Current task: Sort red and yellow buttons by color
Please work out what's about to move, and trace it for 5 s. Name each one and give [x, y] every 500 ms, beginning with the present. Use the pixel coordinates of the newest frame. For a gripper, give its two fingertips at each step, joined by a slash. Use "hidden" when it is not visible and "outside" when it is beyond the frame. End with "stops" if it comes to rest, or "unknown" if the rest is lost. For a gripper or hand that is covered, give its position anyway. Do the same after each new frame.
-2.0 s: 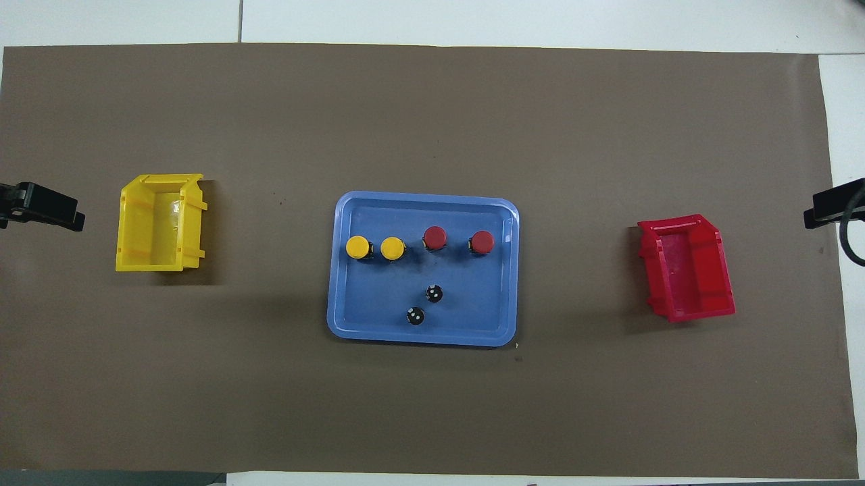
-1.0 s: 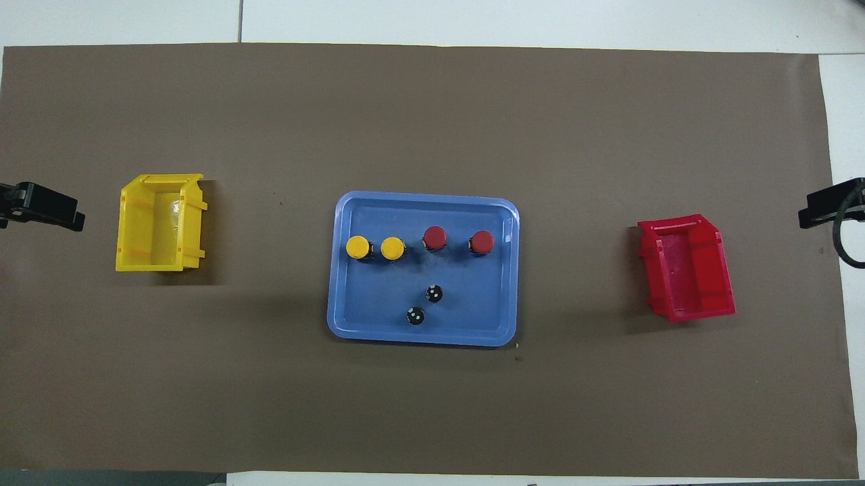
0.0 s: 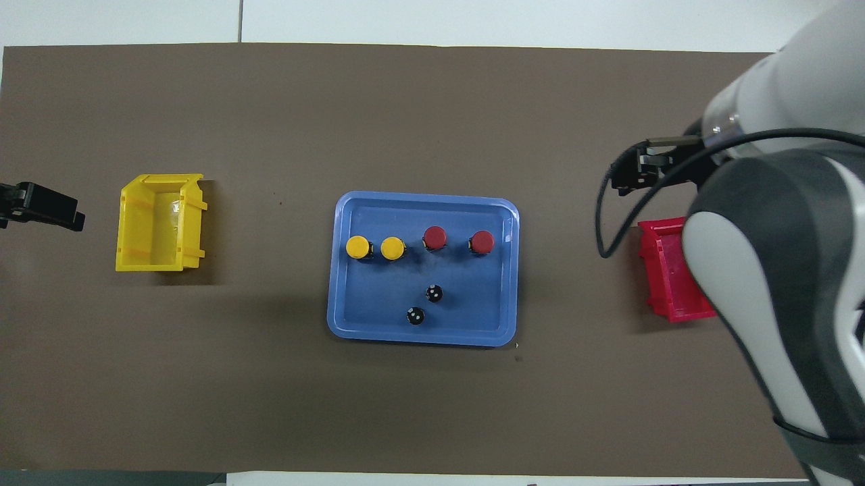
red button: [480, 243] [480, 243] [480, 243] [480, 243] [480, 243] hidden hidden hidden [718, 272] [699, 282] [691, 286]
yellow button: [358, 248] [358, 248] [358, 248] [358, 248] [358, 248] [358, 248] [358, 248] [358, 248] [358, 248] [358, 248] [330, 251]
robot's left gripper: [75, 221]/[3, 219] [75, 221]/[3, 219] [75, 221]/[3, 219] [54, 226]/outside [112, 201]/[43, 214] [263, 192]/[208, 221] [337, 202]/[292, 228] [363, 220]/[322, 241] [368, 232]/[326, 252] [363, 238]/[342, 248] [352, 241]/[331, 251]
robot's right gripper: [683, 181]/[612, 182] [539, 197]/[485, 194] [515, 219]/[464, 218] [513, 232]/[464, 232] [506, 239]/[464, 239] [494, 244]/[472, 245] [547, 219]/[526, 219] [730, 248]/[707, 252] [735, 267]/[715, 271] [713, 278]/[694, 282] [698, 282]/[680, 286]

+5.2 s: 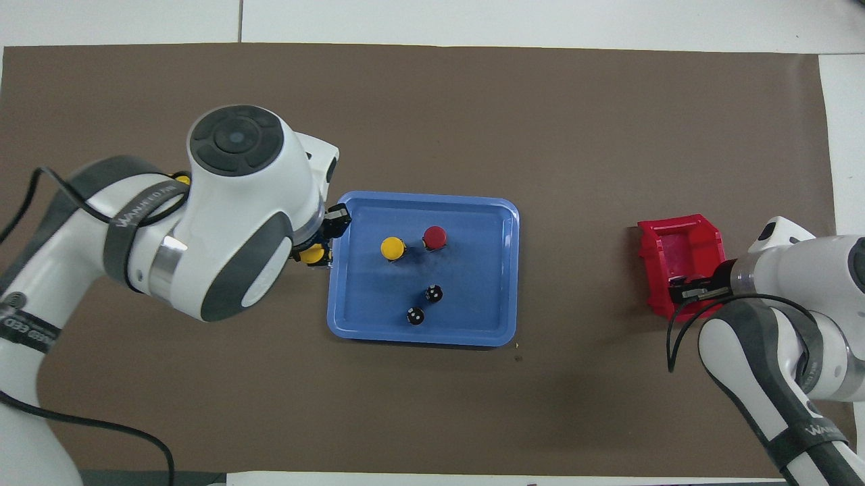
red button: [434, 239] [434, 239] [434, 239] [434, 239] [434, 239] hidden hidden hidden hidden hidden [690, 240]
yellow button: [315, 252] [100, 224] [87, 238] [127, 243] [147, 244] [154, 243] stops
robot's left gripper: [324, 242]/[301, 252] [111, 209]/[83, 219] [88, 226]/[61, 232] [126, 233]/[101, 238] [153, 235]/[131, 240] [159, 235]/[136, 240] [156, 227]/[114, 236] [81, 230]/[12, 230] [81, 218]/[6, 218] [318, 219]/[259, 239] [413, 246]/[365, 265]
robot's right gripper: [697, 284]/[679, 288] [704, 281]/[675, 288] [691, 219]/[653, 227] [498, 197]/[458, 198] [450, 210]/[414, 211] [455, 221]/[419, 223] [449, 235]/[415, 236] [446, 237]/[426, 238] [559, 193]/[536, 194] [712, 213]/[690, 216] [703, 237]/[682, 241]

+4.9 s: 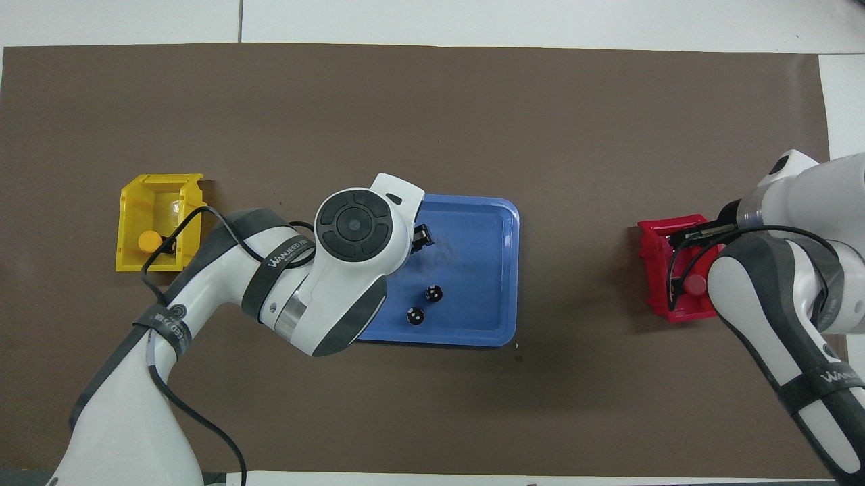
yellow button: hidden hidden hidden hidden [235, 211] [112, 197] [127, 201] [142, 203] [157, 204] stops
robot's left gripper: [410, 243]/[362, 263] [416, 244]/[371, 263] [403, 244]/[382, 253] [375, 224]/[354, 235] [228, 198]/[201, 209] [113, 188]/[85, 196] [131, 194]/[106, 201] [150, 198]/[127, 204] [162, 198]/[136, 204] [145, 197]/[104, 204] [79, 211]/[7, 212]
robot's right gripper: [703, 235]/[683, 238] [694, 246]/[674, 249] [696, 247]/[667, 252] [741, 219]/[694, 230] [821, 203]/[751, 208] outside/[809, 203] outside/[820, 215] outside/[812, 218] stops

